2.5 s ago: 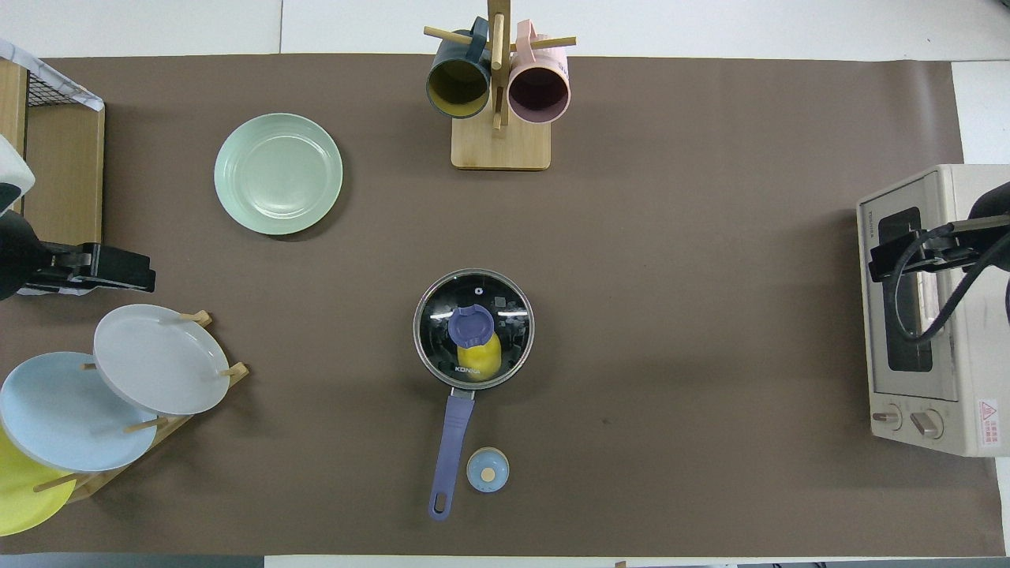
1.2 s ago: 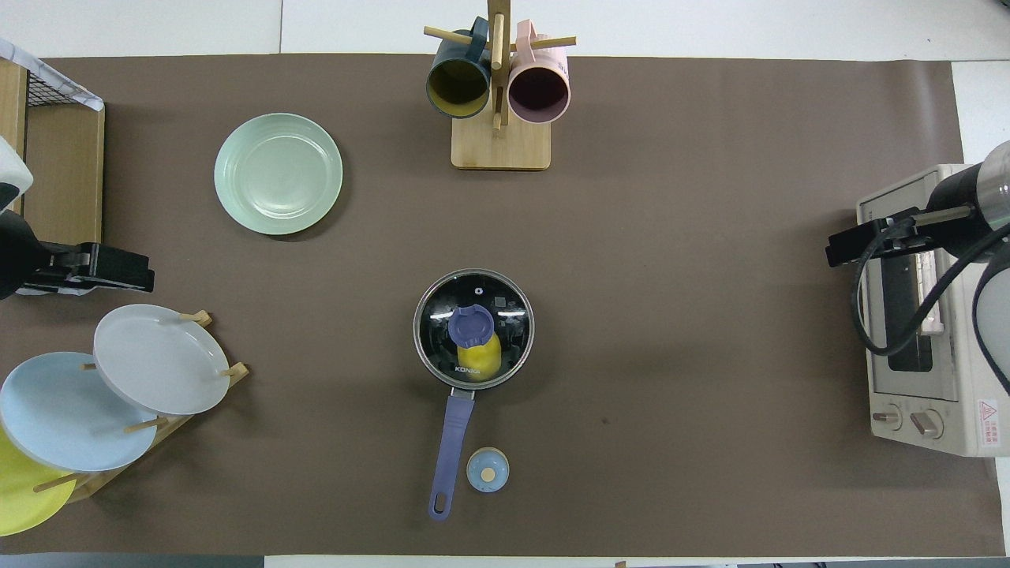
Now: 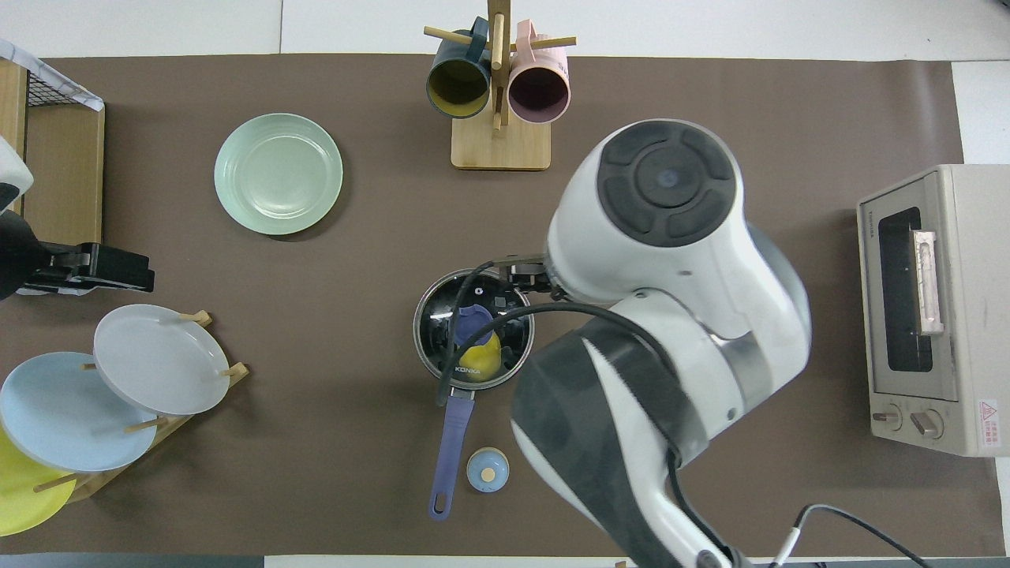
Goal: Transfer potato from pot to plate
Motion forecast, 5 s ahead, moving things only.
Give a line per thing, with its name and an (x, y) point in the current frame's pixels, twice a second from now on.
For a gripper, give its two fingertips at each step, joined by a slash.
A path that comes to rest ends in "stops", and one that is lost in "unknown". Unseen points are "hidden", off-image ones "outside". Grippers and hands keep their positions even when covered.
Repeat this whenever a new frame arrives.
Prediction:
glass lid with blue knob: (473, 328) hidden (473, 328) (473, 328) (473, 326) (473, 325) (505, 294) (593, 245) (695, 225) (739, 246) (746, 256)
robot's left gripper: (143, 278)/(54, 279) (144, 276)/(55, 278) (153, 279)/(67, 281) (154, 279)/(67, 280) (154, 279)/(67, 280) (155, 279)/(68, 280) (163, 283)/(76, 284) (264, 289)/(181, 304) (400, 301)/(330, 331) (471, 301)/(413, 334) (489, 306)/(436, 337)
robot's right gripper: (536, 294)/(463, 291) (507, 311)/(438, 312) (497, 324)/(432, 329) (496, 325)/(432, 332) (493, 319)/(441, 325) (489, 319)/(445, 324) (509, 294)/(464, 300) (643, 213)/(601, 227) (743, 206)/(704, 222) (763, 234)/(727, 249) (770, 247)/(729, 261)

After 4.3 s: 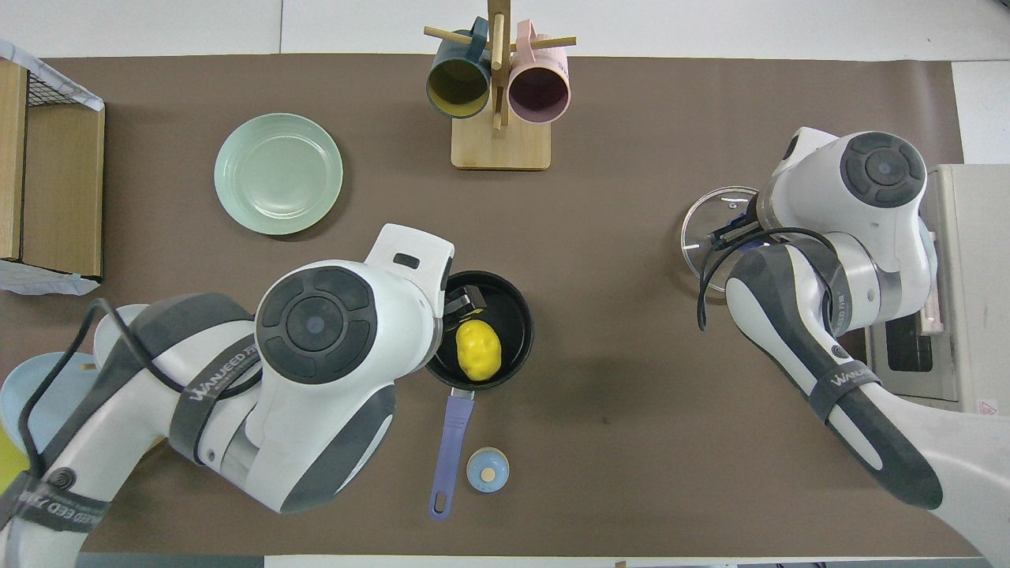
glass lid with blue knob: (735, 241) (745, 253) stops
yellow potato: (478, 349) (478, 349) (478, 349) (478, 349) hidden hidden hidden hidden (454, 316) (268, 202) (264, 177)
robot's left gripper: (457, 308)/(393, 341) (482, 300)/(429, 332) (498, 317)/(446, 346) (503, 326)/(453, 353) (508, 340)/(457, 366) (506, 342)/(459, 366) (500, 344)/(466, 361) (491, 325)/(456, 344) (414, 260)/(374, 284) (281, 189)/(238, 204) (281, 171)/(243, 178)
robot's right gripper: (755, 222)/(718, 238) (767, 245)/(731, 258) (786, 234)/(730, 251) (876, 201)/(804, 217) (910, 239)/(830, 246) (910, 267)/(831, 272) (937, 261)/(855, 264) (937, 265)/(856, 268) (942, 265)/(861, 267) (946, 265)/(865, 266) (955, 268)/(873, 267)

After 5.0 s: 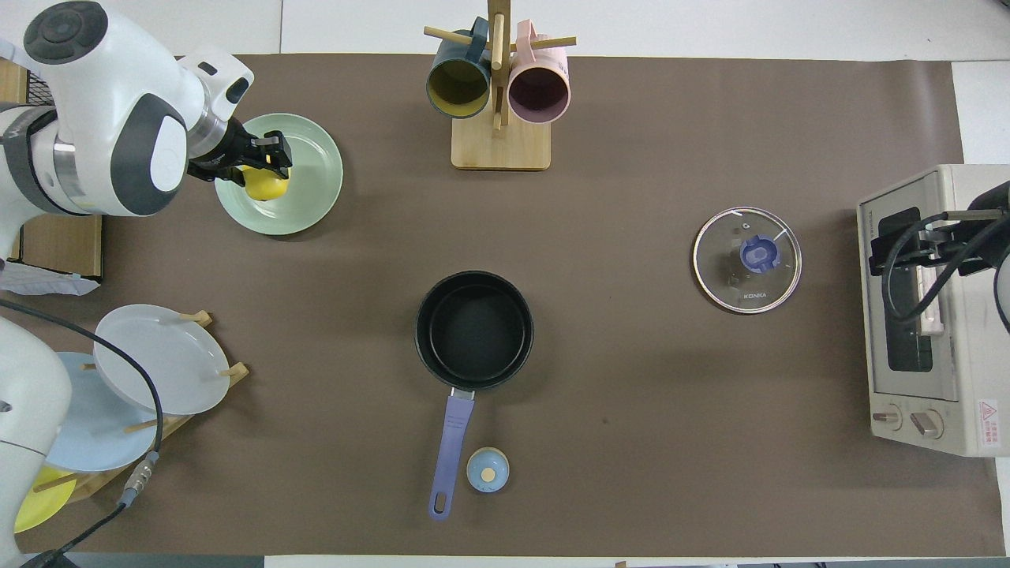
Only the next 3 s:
yellow potato: (264, 177) (273, 180) (288, 182) (309, 180) stops
robot's left gripper: (279, 171)/(242, 178) (295, 180)/(259, 185) (287, 157)/(229, 164) (179, 164)/(100, 175) (151, 262)/(64, 268) (151, 268)/(62, 274) (148, 260)/(61, 261)

